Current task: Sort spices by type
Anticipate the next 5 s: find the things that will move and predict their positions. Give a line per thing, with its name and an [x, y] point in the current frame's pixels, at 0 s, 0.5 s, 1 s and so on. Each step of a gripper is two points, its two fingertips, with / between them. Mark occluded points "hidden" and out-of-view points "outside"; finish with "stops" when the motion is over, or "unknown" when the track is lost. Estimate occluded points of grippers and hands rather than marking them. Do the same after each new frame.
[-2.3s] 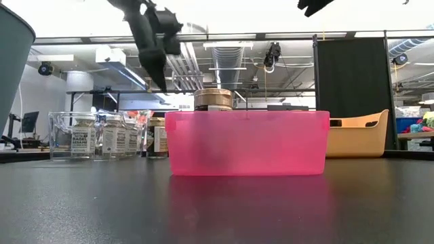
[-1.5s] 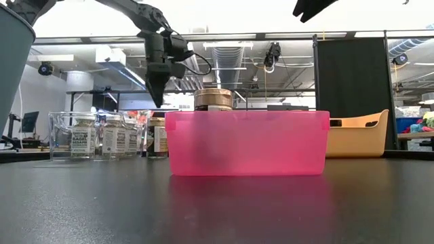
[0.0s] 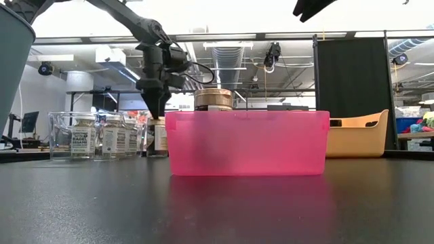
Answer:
dark seasoning jar with bronze lid: [158, 137] [157, 137] [157, 137] [157, 138] [157, 138] [157, 138] [157, 138] [163, 121] [172, 92] [185, 62] [206, 29]
left gripper: [156, 120]/[161, 119] [155, 120]/[160, 119] [155, 119]/[159, 119] [155, 122]/[159, 121] [155, 127]/[158, 126] [155, 131]/[158, 129] [157, 131]/[159, 129] [163, 114]/[163, 112] [173, 84]/[170, 83] [185, 51]/[179, 51] [202, 16]/[193, 17]
right gripper: [294, 14]/[302, 22] [293, 14]/[301, 21] [293, 14]/[301, 21] [292, 14]/[300, 20] [292, 14]/[300, 20] [292, 14]/[300, 20] [292, 14]/[300, 20] [288, 18]/[296, 24] [281, 24]/[289, 30] [271, 29]/[280, 36] [249, 23]/[258, 34]

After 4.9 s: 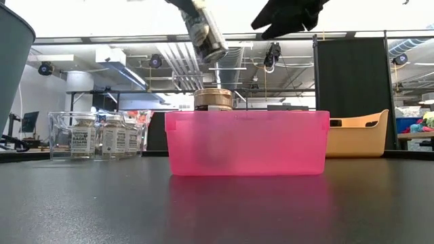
dark seasoning jar with bronze lid: [203, 30] [218, 24] [227, 17] [235, 10] [244, 20] [260, 24] [274, 16] [274, 24] [270, 40] [271, 41] [272, 43]
left gripper: [199, 17]/[191, 18] [213, 11]/[203, 12] outside outside outside outside outside outside outside outside [292, 0]/[275, 18]
right gripper: [252, 27]/[262, 38] [235, 6]/[241, 18] [225, 10]/[234, 21] [216, 13]/[228, 24] [222, 27]/[234, 36] [236, 29]/[245, 39] [251, 15]/[253, 31] [251, 28]/[253, 41] [247, 53]/[254, 60] [248, 55]/[256, 62] [248, 58]/[258, 64]

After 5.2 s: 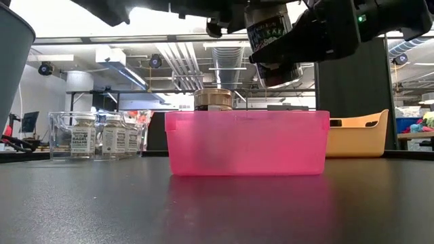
dark seasoning jar with bronze lid: [273, 43] [273, 40] [262, 41] [250, 47] [252, 59] [256, 73] [259, 78] [260, 85] [256, 98] [259, 107] [260, 116]
left gripper: [292, 0]/[275, 18] [296, 4]/[276, 19] [288, 11]/[268, 22] [283, 23]/[263, 30] [285, 36]/[265, 42] [289, 50]/[269, 56] [292, 58]/[272, 62] [293, 67]/[273, 71] [288, 80]/[268, 84] [291, 89]/[271, 92] [292, 99]/[273, 101]
right gripper: [249, 59]/[258, 65] [251, 51]/[256, 59] [263, 38]/[261, 52] [295, 15]/[284, 40] [313, 3]/[301, 16] [323, 0]/[313, 1] [328, 0]/[317, 7] [333, 0]/[320, 12] stops

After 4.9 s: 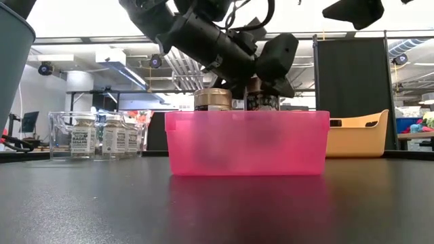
dark seasoning jar with bronze lid: [262, 115] [258, 121] [257, 126] [257, 131] stops
left gripper: [294, 96]/[274, 99] [289, 102]/[270, 104] [291, 97]/[270, 99] [296, 78]/[271, 83] [275, 28]/[252, 34] outside outside outside outside outside outside

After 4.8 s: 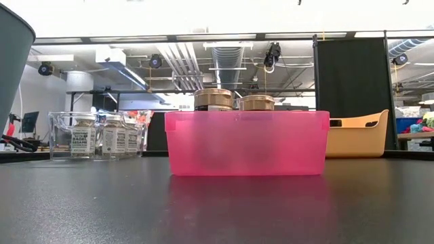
orange spice bottle with yellow cap: hidden hidden hidden hidden [319, 54] [321, 71] [318, 94] [321, 112] hidden hidden hidden
right gripper: outside outside outside outside [317, 43]/[325, 41] [317, 66]/[329, 63] [312, 86]/[326, 84] [315, 106]/[328, 104] [315, 119]/[327, 117] [315, 123]/[327, 122] [314, 124]/[328, 123]

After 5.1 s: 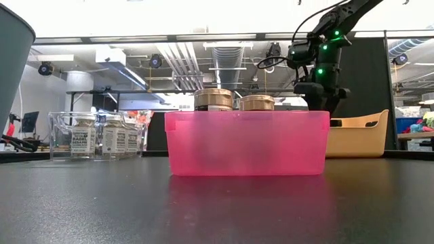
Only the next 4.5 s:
left gripper: outside outside outside outside outside outside [110, 8]/[115, 21] [102, 29]/[110, 41] [105, 45]/[112, 57] [106, 46]/[113, 62]
right gripper: [314, 124]/[328, 123] [301, 80]/[309, 75] [289, 37]/[291, 28] [277, 3]/[277, 0] outside outside [334, 1]/[339, 0] [357, 3]/[363, 6] [358, 15]/[365, 22] [351, 26]/[358, 33]

